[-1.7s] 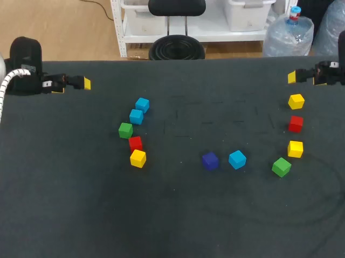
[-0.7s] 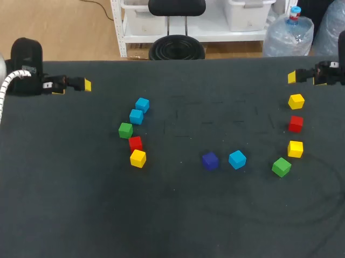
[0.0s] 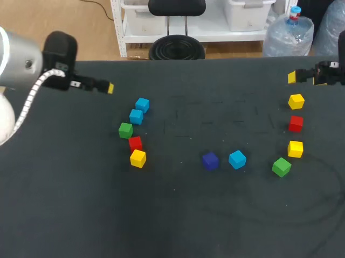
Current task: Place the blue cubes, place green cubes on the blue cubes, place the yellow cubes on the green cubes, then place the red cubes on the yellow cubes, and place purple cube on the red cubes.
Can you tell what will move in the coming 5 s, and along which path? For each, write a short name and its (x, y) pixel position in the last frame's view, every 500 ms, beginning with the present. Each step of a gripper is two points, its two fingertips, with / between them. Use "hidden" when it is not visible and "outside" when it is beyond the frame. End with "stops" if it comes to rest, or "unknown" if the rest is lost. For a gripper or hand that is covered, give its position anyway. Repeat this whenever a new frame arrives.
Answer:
robot's left gripper: (84, 83)/(110, 90) (102, 83)/(128, 92) (114, 83)/(141, 95) (129, 87)/(153, 99) (134, 90)/(158, 102) (134, 92)/(158, 104) (133, 95)/(157, 106) (133, 98)/(154, 108) (138, 101)/(150, 106) (140, 101)/(148, 105) (146, 99)/(153, 104)

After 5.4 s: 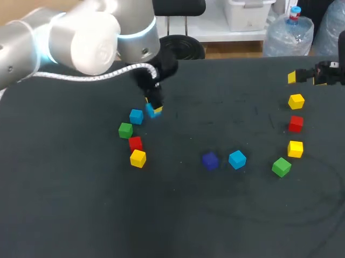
light blue cube: (154, 110) (160, 115) (167, 119) (174, 122) (178, 127) (180, 128) stops
robot's left gripper: (153, 104)/(157, 111) (161, 108)/(162, 116) (167, 113)/(168, 121) (176, 116)/(176, 124) (180, 121)/(180, 129) (182, 122)/(183, 130) (183, 122)/(183, 130) (183, 122)/(183, 130) (183, 119)/(184, 132) (182, 99)/(187, 122) (159, 81)/(172, 100)

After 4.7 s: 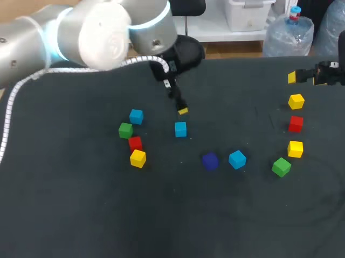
robot's left gripper: (175, 89)/(183, 111) (148, 81)/(163, 100) (123, 82)/(145, 97) (117, 87)/(130, 111) (119, 88)/(127, 114) (135, 95)/(131, 122) (145, 94)/(139, 119) (141, 97)/(134, 120) (138, 97)/(132, 119) (136, 102)/(132, 115) (138, 101)/(133, 118)

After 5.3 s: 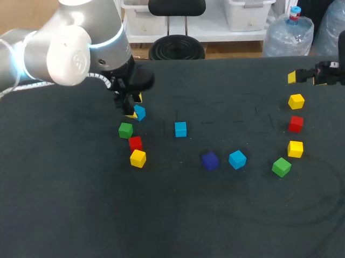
light blue cube: (138, 113) (138, 115) (140, 114) (143, 111) (147, 114) (153, 120) (158, 125) (163, 130) stops
robot's left gripper: (139, 102)/(135, 116) (139, 109)/(134, 120) (137, 109)/(134, 117) (141, 103)/(139, 112) (147, 107)/(147, 115) (150, 113)/(152, 121) (156, 121)/(157, 129) (161, 124)/(161, 132) stops

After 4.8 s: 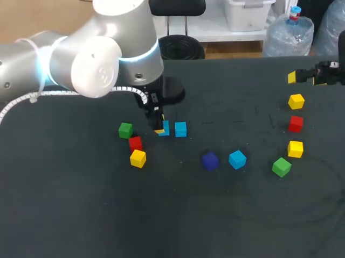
robot's left gripper: (161, 123)/(161, 131) (163, 124)/(162, 132) (163, 124)/(163, 132) (162, 124)/(162, 131) (162, 124)/(162, 132) (162, 123)/(162, 133) (162, 124)/(162, 132) (163, 123)/(163, 131) (164, 124)/(164, 131) (163, 121)/(163, 134) (162, 105)/(165, 127)

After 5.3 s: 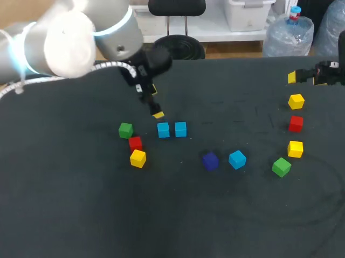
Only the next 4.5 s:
robot's left gripper: (154, 94)/(160, 116) (127, 84)/(140, 102) (106, 89)/(120, 108) (94, 98)/(105, 120) (90, 99)/(103, 121) stops
robot's right gripper: (291, 80)/(315, 82) (291, 80)/(315, 82) (291, 80)/(315, 82) (291, 80)/(315, 82) (291, 80)/(315, 82) (285, 87)/(308, 83) (280, 115)/(294, 99) (290, 125)/(290, 99) (297, 125)/(284, 98) (296, 124)/(281, 98)

